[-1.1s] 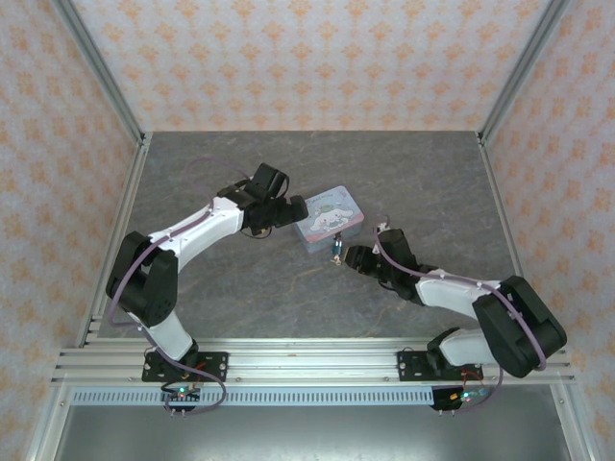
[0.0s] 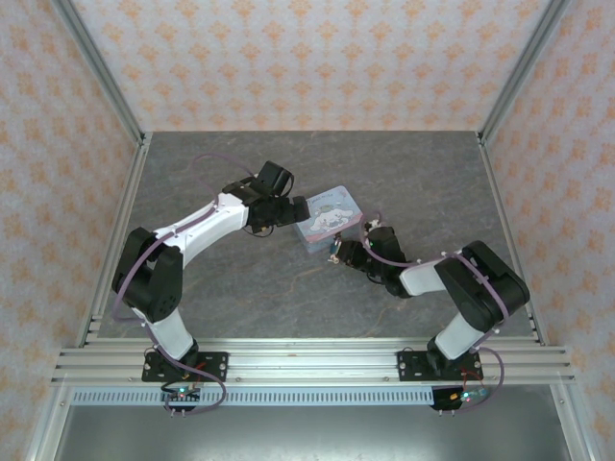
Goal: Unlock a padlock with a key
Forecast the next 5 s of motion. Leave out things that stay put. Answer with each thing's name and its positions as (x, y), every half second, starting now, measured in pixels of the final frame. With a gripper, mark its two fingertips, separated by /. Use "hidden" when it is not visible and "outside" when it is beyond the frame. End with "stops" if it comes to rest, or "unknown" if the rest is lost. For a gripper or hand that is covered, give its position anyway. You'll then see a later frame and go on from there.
small blue padlock with keys: (335, 249) (334, 249) (334, 249) (334, 248) (335, 248) (335, 248) (336, 247) (337, 246) (338, 243) (339, 240) (348, 249)
robot's left gripper: (275, 223)/(307, 216) (275, 224)/(307, 216) (275, 224)/(307, 216) (275, 225)/(307, 217) (277, 228)/(309, 223) (277, 232)/(310, 230) stops
robot's right gripper: (334, 252)/(340, 253) (334, 252)/(339, 252) (328, 253)/(334, 253) (329, 252)/(330, 252) (333, 254)/(333, 254) (334, 254)/(334, 254) (335, 253)/(335, 253) (334, 251)/(334, 251) (336, 247)/(336, 247) (339, 243)/(339, 243) (346, 240)/(346, 240)

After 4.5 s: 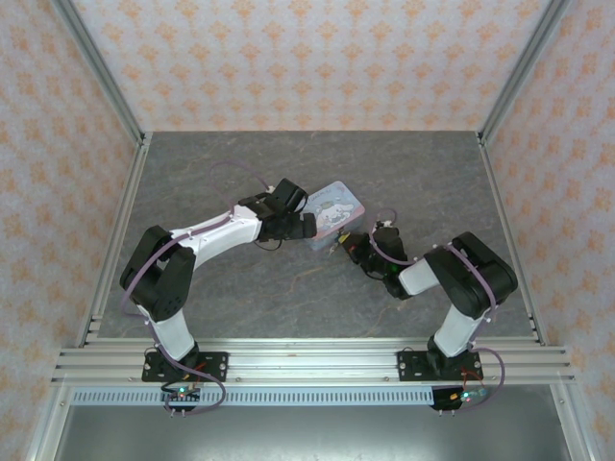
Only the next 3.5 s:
small blue padlock with keys: (339, 240) (348, 249) (358, 257) (367, 271) (366, 278) stops
robot's left gripper: (280, 234)/(313, 231) (281, 234)/(313, 232) (279, 234)/(311, 233) (272, 224)/(306, 222) (246, 201)/(283, 197) (181, 191)/(221, 183) (173, 210)/(209, 205) (182, 215)/(216, 212)
robot's right gripper: (339, 243)/(339, 243) (346, 240)/(346, 240) (353, 252)/(353, 252) (361, 277)/(365, 280) (367, 249)/(387, 264) (405, 192)/(442, 200) (427, 209)/(463, 216) (407, 221)/(440, 221)

